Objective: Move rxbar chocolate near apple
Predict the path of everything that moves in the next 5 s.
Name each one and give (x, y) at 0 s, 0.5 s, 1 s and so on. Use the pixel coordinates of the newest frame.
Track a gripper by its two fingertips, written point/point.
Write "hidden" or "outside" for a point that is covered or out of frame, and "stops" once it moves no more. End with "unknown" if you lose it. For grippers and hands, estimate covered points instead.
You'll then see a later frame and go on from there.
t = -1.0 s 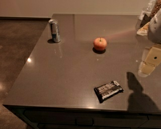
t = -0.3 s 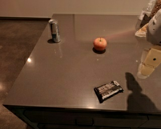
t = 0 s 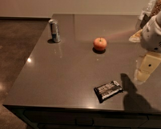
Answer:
black rxbar chocolate bar: (109, 91) (109, 91) (109, 91) (109, 91) (109, 91) (108, 90) (108, 86) (110, 75) (112, 64) (114, 61) (115, 58)
robot gripper: (130, 40)/(137, 83) (118, 50)/(130, 93) (108, 59)/(124, 101) (104, 64)/(120, 104) (102, 69)/(117, 104) (103, 76)/(112, 98) (104, 77)/(109, 92) (107, 68)/(110, 80) (110, 58)/(112, 69) (111, 55)/(112, 65) (113, 52)/(113, 61)

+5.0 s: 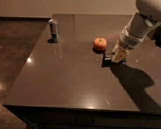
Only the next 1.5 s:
black rxbar chocolate bar: (115, 58) (112, 57) (109, 57) (109, 59)
robot gripper: (113, 52)/(113, 61) (110, 52)/(110, 61) (108, 51)/(108, 60) (108, 51)/(108, 63)

